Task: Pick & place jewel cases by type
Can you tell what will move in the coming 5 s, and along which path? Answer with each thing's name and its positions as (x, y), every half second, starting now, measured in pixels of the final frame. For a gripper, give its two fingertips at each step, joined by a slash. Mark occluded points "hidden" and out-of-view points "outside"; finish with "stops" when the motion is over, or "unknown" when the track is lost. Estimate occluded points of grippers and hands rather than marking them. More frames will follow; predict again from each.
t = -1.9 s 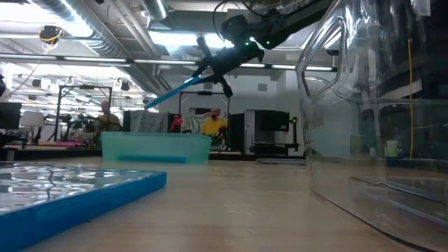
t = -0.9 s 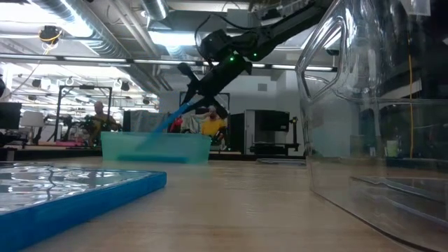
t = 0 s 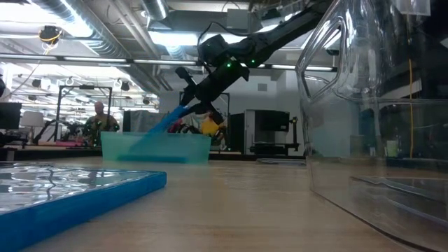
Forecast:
blue plastic disc case: (155, 131) (154, 131) (155, 133) (158, 136) (159, 150) stops
clear CD jewel case: (10, 165) (10, 165) (10, 165) (10, 165) (10, 165) (10, 165) (10, 165) (10, 165) (10, 165) (10, 165) (65, 164)
robot's left gripper: outside outside outside outside outside outside (88, 63)/(88, 62) (40, 78)/(40, 78) outside outside (68, 162)/(68, 162)
robot's right gripper: (178, 106)/(180, 110) (175, 105)/(178, 109) (171, 101)/(178, 111) (176, 103)/(187, 117) (197, 94)/(211, 103) (219, 96)/(229, 96) (223, 84)/(228, 83) (229, 71)/(230, 72) (233, 94)/(233, 94) (236, 85)/(236, 85) (237, 81)/(237, 82)

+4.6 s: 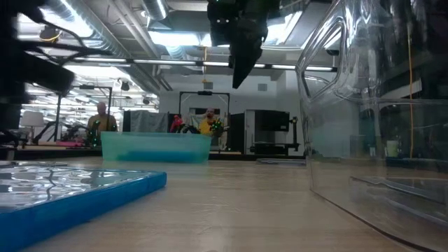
clear CD jewel case: (10, 165) (79, 164) (113, 164) (125, 164) (127, 165) (127, 165) (131, 165) (144, 165) (156, 166) (158, 167) (162, 167)
robot's left gripper: outside (87, 161)/(87, 161) (155, 156)/(155, 156) (136, 99)/(136, 99) (77, 121)/(78, 121) (74, 150)/(84, 144) (88, 164)/(104, 153) (122, 169)/(137, 156) (127, 166)/(141, 153) (106, 174)/(121, 159) (118, 166)/(135, 148)
robot's right gripper: (235, 82)/(235, 82) (237, 82)/(237, 82) (255, 107)/(255, 107) (259, 126)/(259, 126) (237, 127)/(237, 127) (233, 152)/(233, 152) (231, 165)/(231, 165) (231, 165)/(231, 165) (251, 179)/(251, 179) (243, 185)/(243, 185) (237, 183)/(237, 183)

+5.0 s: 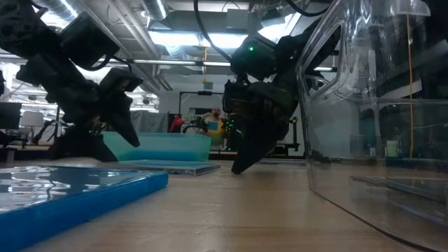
clear CD jewel case: (162, 167) (177, 167) (186, 167) (186, 167) (186, 167) (188, 165) (195, 141) (189, 163) (188, 167) stops
robot's left gripper: (118, 166)/(135, 148) (136, 175)/(154, 157) (146, 175)/(163, 158) (134, 182)/(153, 168) (134, 182)/(153, 167) (147, 160)/(160, 145) (163, 116)/(170, 102) (167, 111)/(175, 100) (133, 148)/(142, 144) (146, 168)/(159, 159) (161, 167)/(175, 153)
robot's right gripper: (237, 183)/(237, 183) (235, 181)/(235, 181) (240, 182)/(240, 182) (247, 186)/(247, 186) (251, 188)/(251, 188) stops

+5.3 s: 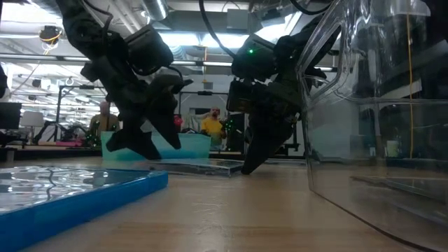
clear CD jewel case: (190, 167) (200, 146) (190, 160) (185, 168) (188, 164) (192, 154) (197, 145) (196, 134) (181, 103) (185, 28) (189, 2)
robot's left gripper: (163, 162)/(177, 147) (183, 93)/(193, 71) (160, 144)/(172, 134) (139, 160)/(151, 154) (150, 173)/(163, 166) (179, 125)/(191, 114) (184, 127)/(195, 114) (188, 119)/(189, 118) (175, 86)/(176, 84) (175, 6)/(175, 4) outside
robot's right gripper: (251, 187)/(251, 187) (252, 188)/(252, 188) (253, 189)/(253, 189) (251, 193)/(250, 193) (251, 193)/(251, 193) (251, 193)/(250, 193) (250, 192)/(250, 192) (250, 189)/(250, 189) (269, 163)/(269, 163) (264, 94)/(264, 94) outside

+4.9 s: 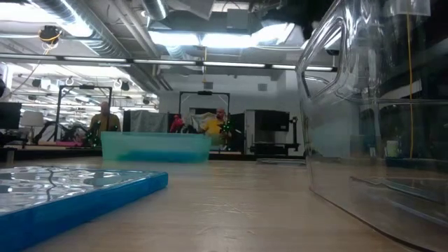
clear CD jewel case: (189, 2) hidden hidden hidden hidden hidden hidden hidden hidden hidden (235, 3)
robot's right gripper: (271, 12)/(271, 12) outside outside (292, 4)/(292, 4) (292, 4)/(292, 5) outside outside outside outside outside outside

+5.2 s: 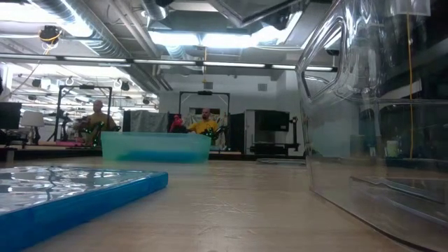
clear CD jewel case: (249, 4) (255, 6) (260, 6) (272, 4) (283, 2) hidden hidden (410, 17) (410, 33) (410, 52) (410, 63)

